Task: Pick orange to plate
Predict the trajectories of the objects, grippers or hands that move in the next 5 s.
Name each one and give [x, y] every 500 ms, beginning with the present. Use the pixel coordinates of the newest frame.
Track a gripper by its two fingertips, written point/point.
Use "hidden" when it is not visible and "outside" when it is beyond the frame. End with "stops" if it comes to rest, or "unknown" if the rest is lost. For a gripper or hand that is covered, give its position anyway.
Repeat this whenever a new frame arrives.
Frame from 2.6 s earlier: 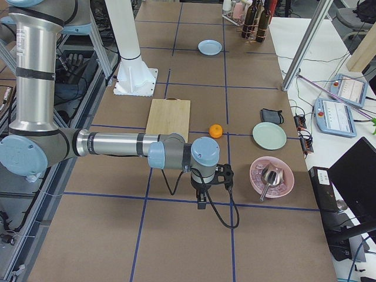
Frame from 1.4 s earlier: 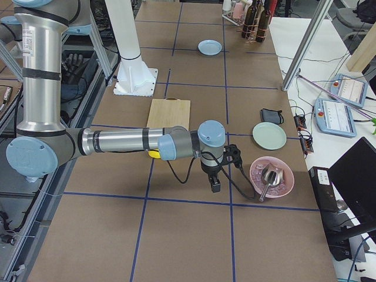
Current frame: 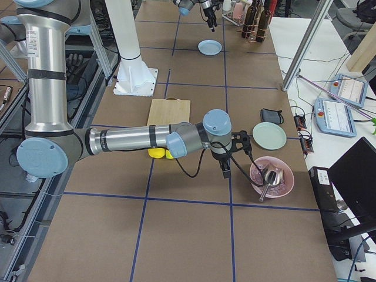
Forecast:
light blue plate: [210, 48] [210, 48] [210, 48] [210, 48] [213, 49] [218, 54] [220, 69] [215, 82] stops
robot's left gripper: [216, 28]/[214, 33] [212, 37]/[211, 41] [211, 42]/[211, 44] [211, 43]/[211, 44] [212, 43]/[212, 43] [221, 48]/[221, 48] [221, 65]/[221, 65] [216, 75]/[216, 75] [215, 74]/[215, 76] [221, 56]/[218, 61] [229, 25]/[224, 31]
robot's right gripper: [222, 155]/[227, 174] [222, 155]/[227, 174] [222, 155]/[227, 174] [222, 156]/[227, 175] [222, 156]/[227, 175] [222, 156]/[226, 175] [222, 156]/[226, 175] [222, 156]/[226, 175] [222, 156]/[226, 175] [223, 152]/[228, 171] [221, 144]/[227, 162]

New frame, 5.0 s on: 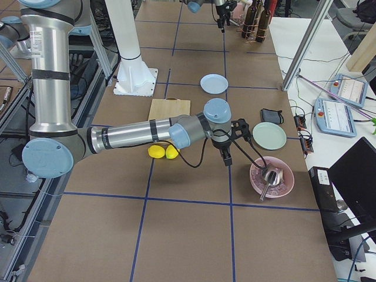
orange: hidden hidden hidden [216, 131] [216, 131] [216, 131] [216, 131] [216, 122] [216, 102] [217, 87] [216, 85]
robot's left gripper: [228, 27]/[223, 33] [226, 6]/[221, 12] outside/[213, 4] stops
robot's right gripper: [221, 145]/[227, 162] [221, 135]/[229, 151] [224, 120]/[233, 135] [220, 111]/[226, 123] [218, 117]/[223, 128] [216, 124]/[221, 134] [214, 126]/[219, 137] [213, 127]/[218, 136] [216, 108]/[220, 115] [216, 82]/[217, 88] [214, 79]/[215, 84]

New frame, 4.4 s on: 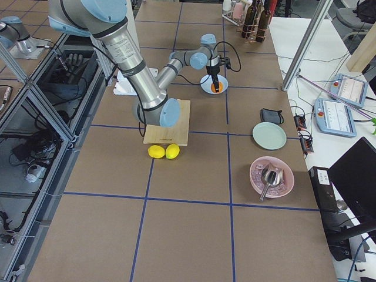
robot's right gripper: [216, 86]/[217, 92] [214, 79]/[215, 84] [214, 80]/[215, 85] [214, 77]/[215, 84] [226, 75]/[228, 83] [242, 95]/[250, 106] [240, 134]/[250, 148] [212, 177]/[218, 196] [205, 182]/[210, 202] stops

